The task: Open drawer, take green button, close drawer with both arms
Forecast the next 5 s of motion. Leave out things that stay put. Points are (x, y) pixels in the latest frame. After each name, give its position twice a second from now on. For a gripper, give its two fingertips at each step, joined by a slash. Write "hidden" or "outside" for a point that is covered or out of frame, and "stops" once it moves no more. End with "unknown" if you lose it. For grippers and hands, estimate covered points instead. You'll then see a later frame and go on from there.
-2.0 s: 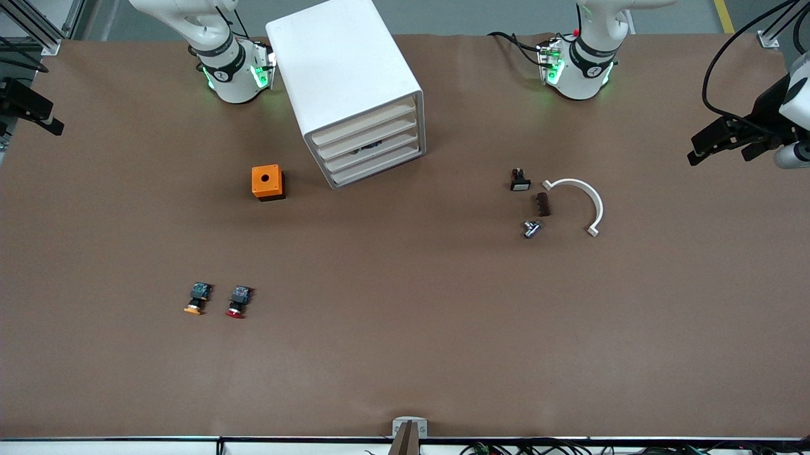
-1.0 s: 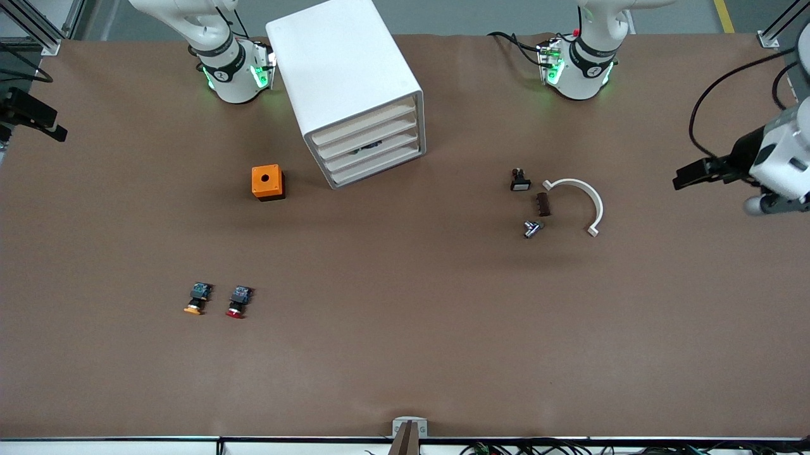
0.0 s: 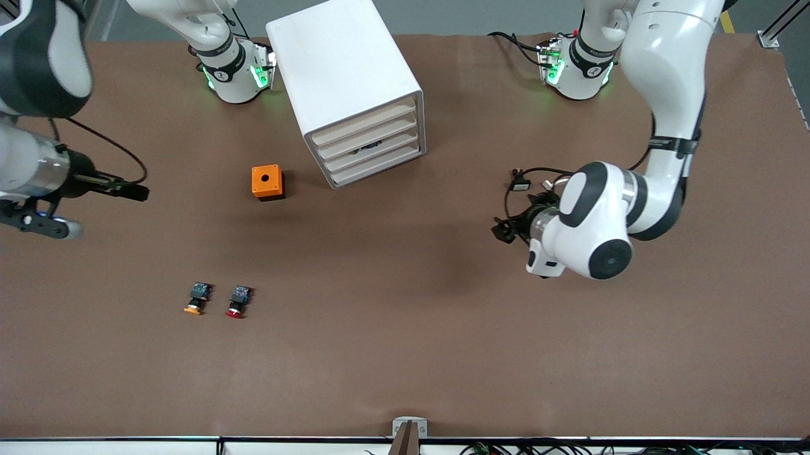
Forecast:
white drawer: (356, 111) (356, 111) (356, 111) (356, 111) (357, 113) (363, 127) (369, 141) (376, 156) (377, 162) stops
green push button: (367, 147) (367, 147) (367, 147) (367, 147) (368, 149) (373, 161) (379, 173) (385, 188) (387, 195) stops
robot's left gripper: (497, 220)/(527, 198) (444, 209)/(456, 176) (413, 178)/(416, 152) (406, 160)/(406, 145) (397, 144)/(396, 133) (394, 138)/(394, 136) (403, 154)/(402, 152) (419, 182)/(419, 180) (419, 198)/(420, 184) (437, 237)/(450, 207) (446, 270)/(466, 243)
robot's right gripper: (100, 181)/(144, 194) (169, 170)/(209, 191) (188, 170)/(226, 194) (194, 170)/(232, 193) (210, 167)/(244, 194) (265, 161)/(297, 188) (328, 154)/(355, 182) (362, 158)/(384, 187) (377, 170)/(397, 198) (382, 177)/(402, 203) (383, 179)/(402, 204)

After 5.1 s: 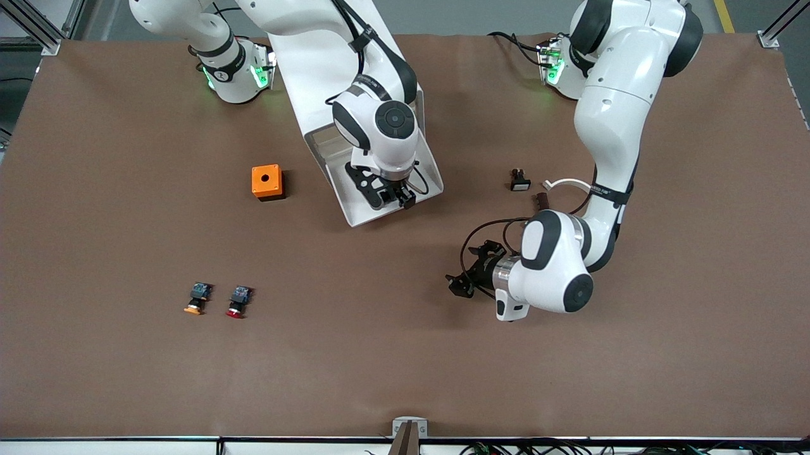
white drawer: (377, 163) (377, 163) (377, 163) (377, 163) (375, 159) (374, 155) (372, 150) (364, 132) (358, 119) (356, 114) (356, 112)
green push button: (387, 196) (387, 195) (359, 214) (281, 279) (283, 286) (284, 293) (286, 300) stops
robot's left gripper: (448, 277)/(468, 251) (434, 292)/(460, 272) (441, 281)/(466, 259) (425, 260)/(451, 239) (408, 242)/(436, 224) (393, 226)/(422, 210) (379, 208)/(409, 195) (369, 193)/(398, 182) (362, 182)/(392, 172) (355, 174)/(384, 162) (353, 174)/(381, 160)
robot's right gripper: (384, 179)/(402, 203) (390, 186)/(399, 197) (351, 207)/(364, 216) (278, 266)/(294, 269) (266, 287)/(280, 291) (279, 290)/(292, 292) (280, 290)/(293, 293) (264, 294)/(294, 300) (216, 287)/(255, 289) (132, 248)/(176, 247) (75, 206)/(126, 204)

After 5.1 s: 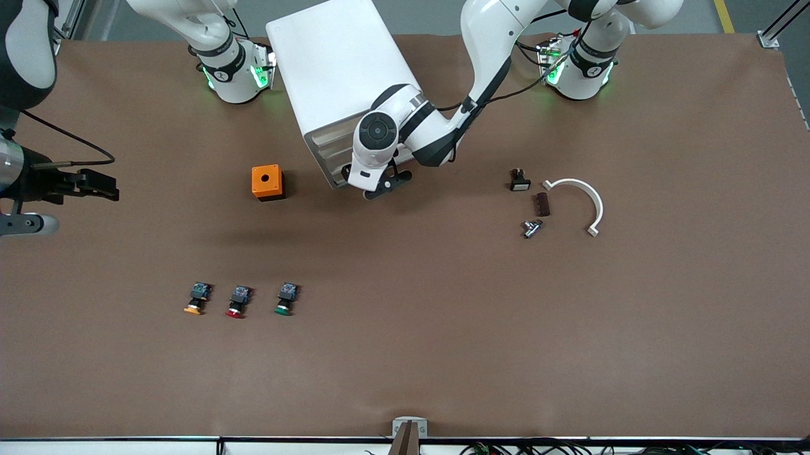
robot's left gripper: (353, 173)/(381, 159) (351, 173)/(379, 158) (354, 185)/(381, 169) (379, 225)/(405, 203) (409, 250)/(433, 225) (447, 260)/(471, 233) (523, 254)/(553, 225) (604, 212)/(645, 191) (650, 178)/(694, 166) (664, 170)/(707, 159) (676, 166)/(721, 159)
robot's right gripper: (65, 200)/(116, 196) (46, 195)/(99, 192) (28, 183)/(85, 181) (13, 167)/(72, 165) (6, 141)/(65, 138) (8, 136)/(67, 130) (20, 127)/(76, 121) (25, 123)/(78, 120) (24, 122)/(75, 121) (19, 122)/(71, 122) (9, 126)/(63, 126)

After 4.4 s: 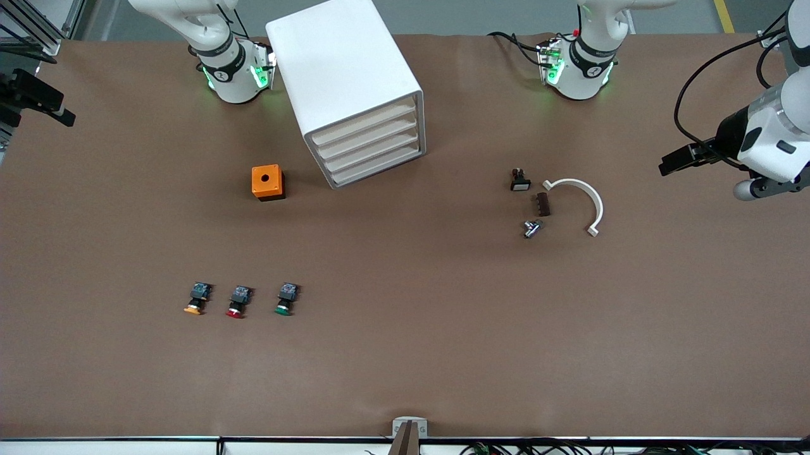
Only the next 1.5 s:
robot's left gripper: (662, 171)/(706, 160) (673, 165)/(718, 157) (689, 165)/(737, 157) (692, 159)/(740, 152)

